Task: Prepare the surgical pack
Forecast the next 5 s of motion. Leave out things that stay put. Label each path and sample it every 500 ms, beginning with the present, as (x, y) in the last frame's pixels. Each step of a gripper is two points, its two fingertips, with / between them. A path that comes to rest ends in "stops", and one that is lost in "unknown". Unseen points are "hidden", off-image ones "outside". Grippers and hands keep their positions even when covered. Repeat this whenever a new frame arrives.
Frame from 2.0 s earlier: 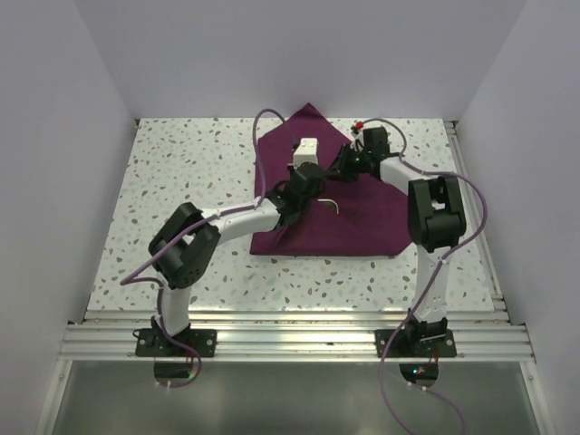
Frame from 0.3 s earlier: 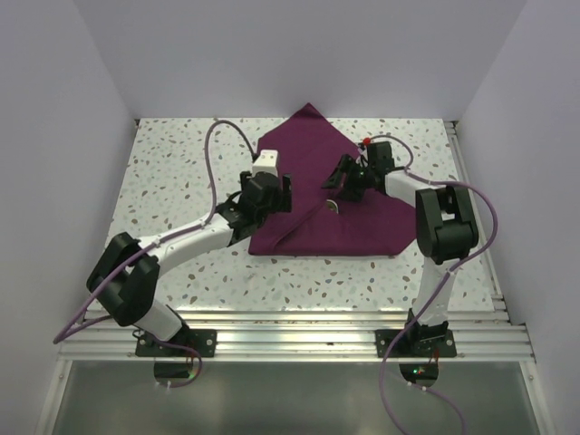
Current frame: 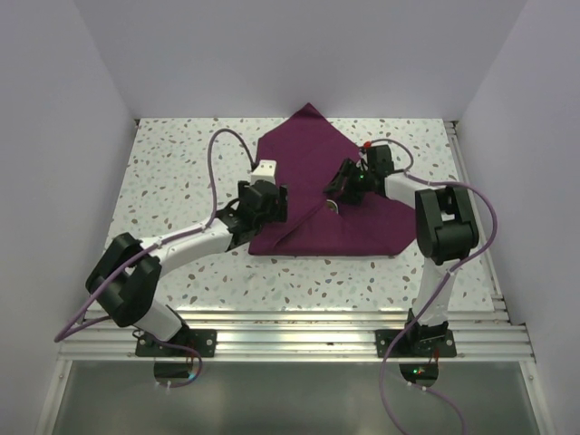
robot's left gripper: (256, 202)/(282, 205) (254, 203)/(279, 206) (259, 221)/(282, 225) (269, 236)/(285, 238) (278, 238)/(294, 242) (264, 223)/(283, 225) (248, 209)/(271, 209) (240, 212)/(263, 213) stops
robot's right gripper: (325, 191)/(336, 198) (326, 194)/(326, 194) (328, 192)/(328, 192) (330, 191)/(330, 192) (331, 192)/(332, 192) (339, 186)/(348, 192) (399, 182)/(409, 192) (441, 200)/(451, 209) (434, 208)/(443, 217) (435, 204)/(442, 211) (433, 203)/(437, 207)

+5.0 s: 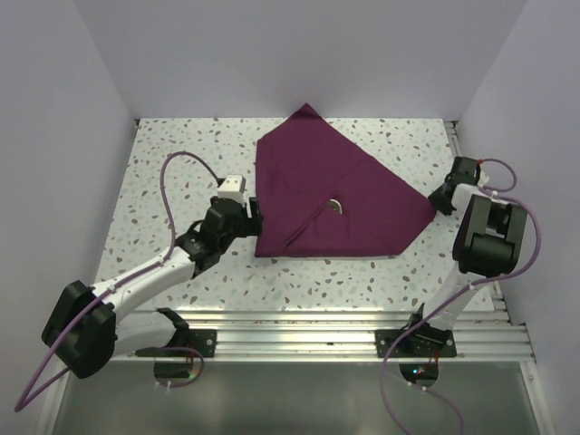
maroon wrapping cloth: (332, 192) (323, 190) (314, 189) (306, 188) (302, 188) (298, 188) (292, 187) (287, 187) stops
robot's left gripper: (238, 215)/(261, 216) (238, 215)/(261, 217) (241, 220)/(263, 222) (243, 223)/(260, 224) (250, 223)/(263, 224) (251, 223)/(263, 224) (250, 223)/(262, 223) (235, 224)/(252, 224) (222, 228)/(239, 226) (230, 213)/(250, 208) (237, 209)/(245, 207)
robot's right gripper: (433, 202)/(438, 208) (428, 205)/(428, 205) (366, 178)/(366, 178) (306, 162)/(306, 162) (273, 177)/(273, 177) (259, 179)/(259, 179) (250, 185)/(250, 185) (243, 187)/(244, 187) (231, 193)/(243, 196) (291, 159)/(302, 163) (313, 177)/(325, 180)

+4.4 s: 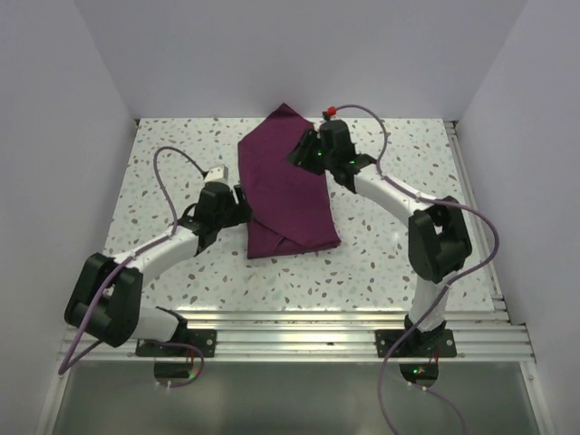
maroon wrapping cloth: (285, 187) (284, 186) (283, 186) (282, 186) (282, 186) (281, 186) (281, 186) (281, 186) (281, 187) (283, 202) (284, 208)
robot's left gripper: (229, 213)/(250, 209) (237, 210)/(245, 207) (239, 206)/(239, 206) (235, 205)/(235, 205) (235, 205)/(235, 205) (235, 204)/(235, 204) (235, 204)/(235, 204) (237, 205)/(237, 205) (237, 207)/(237, 207) (240, 223)/(240, 223) (224, 237)/(238, 233)
robot's right gripper: (287, 159)/(298, 164) (312, 175)/(324, 177) (330, 214)/(337, 215) (325, 236)/(326, 236) (326, 233)/(327, 233) (320, 247)/(320, 247) (314, 231)/(326, 230) (307, 218)/(324, 217) (312, 231)/(325, 231) (322, 249)/(329, 249) (324, 249)/(336, 249)

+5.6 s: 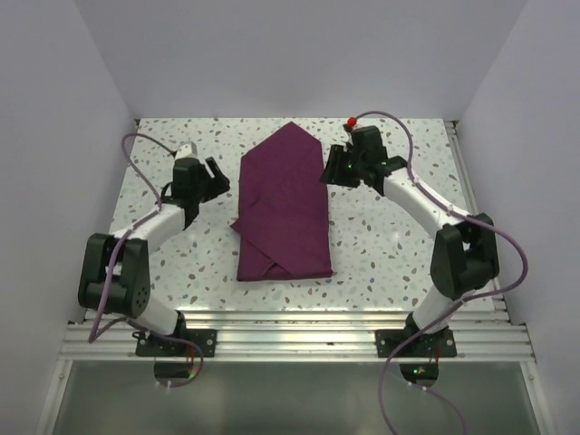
maroon wrapping cloth: (284, 208) (284, 208) (284, 208) (284, 207) (284, 206) (284, 205) (284, 203) (284, 200) (283, 207) (282, 221) (282, 233)
robot's left gripper: (208, 189)/(227, 181) (224, 171)/(239, 165) (235, 166)/(246, 161) (241, 162)/(247, 159) (247, 157)/(247, 157) (247, 158)/(247, 158) (245, 149)/(245, 149) (242, 152)/(242, 152) (238, 163)/(238, 163) (234, 183)/(234, 183) (237, 229)/(237, 229)
robot's right gripper: (322, 180)/(334, 181) (323, 154)/(334, 158) (317, 156)/(327, 160) (317, 147)/(324, 151) (318, 148)/(318, 148) (318, 147)/(318, 147) (318, 134)/(318, 134) (321, 140)/(321, 140) (327, 153)/(327, 153) (321, 176)/(321, 176) (325, 228)/(325, 228)

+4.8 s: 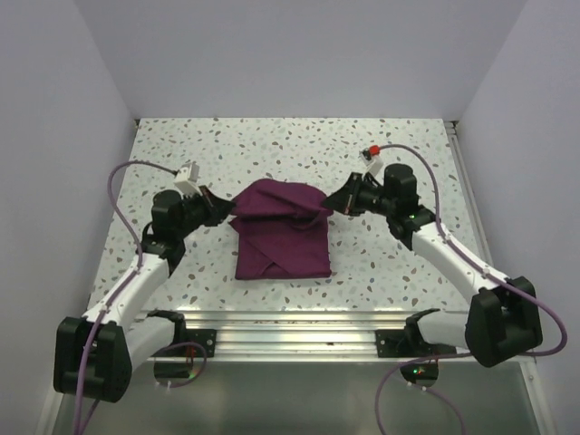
maroon wrapping cloth: (282, 230) (282, 237) (283, 244) (283, 243) (283, 235) (284, 214) (289, 214) stops
robot's left gripper: (234, 204)/(234, 204) (235, 245)/(235, 245) (227, 255)/(241, 252) (236, 265)/(245, 263) (243, 253)/(244, 252) (250, 226)/(250, 226) (254, 234)/(260, 233) (242, 242)/(254, 239) (255, 260)/(269, 260) (264, 270)/(277, 268) (268, 262)/(280, 258)
robot's right gripper: (322, 202)/(322, 202) (329, 249)/(330, 249) (326, 258)/(340, 260) (320, 268)/(332, 269) (319, 258)/(322, 258) (321, 227)/(325, 228) (328, 224)/(341, 228) (315, 222)/(331, 229) (294, 217)/(312, 205) (292, 226)/(302, 206) (289, 220)/(294, 206)

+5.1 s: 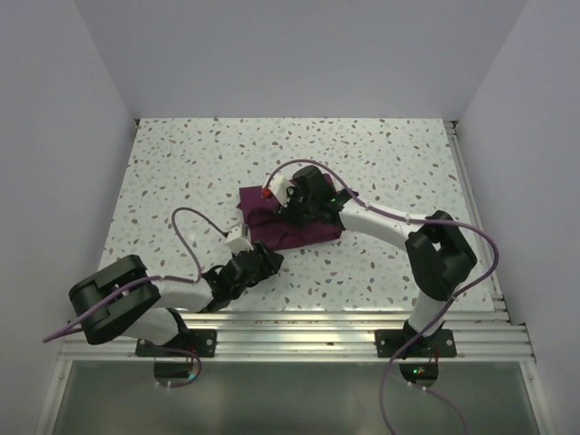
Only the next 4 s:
maroon wrapping cloth: (290, 214) (290, 213) (287, 202) stops
robot's left gripper: (270, 260)/(282, 256) (274, 248)/(287, 243) (269, 232)/(284, 228) (267, 229)/(283, 224) (262, 230)/(279, 225) stops
robot's right gripper: (289, 218)/(294, 206) (290, 213)/(290, 213) (283, 209)/(283, 209) (283, 212)/(283, 212) (280, 216)/(280, 215) (278, 216)/(278, 216) (279, 221)/(279, 221) (278, 225)/(278, 225) (278, 223)/(282, 219)

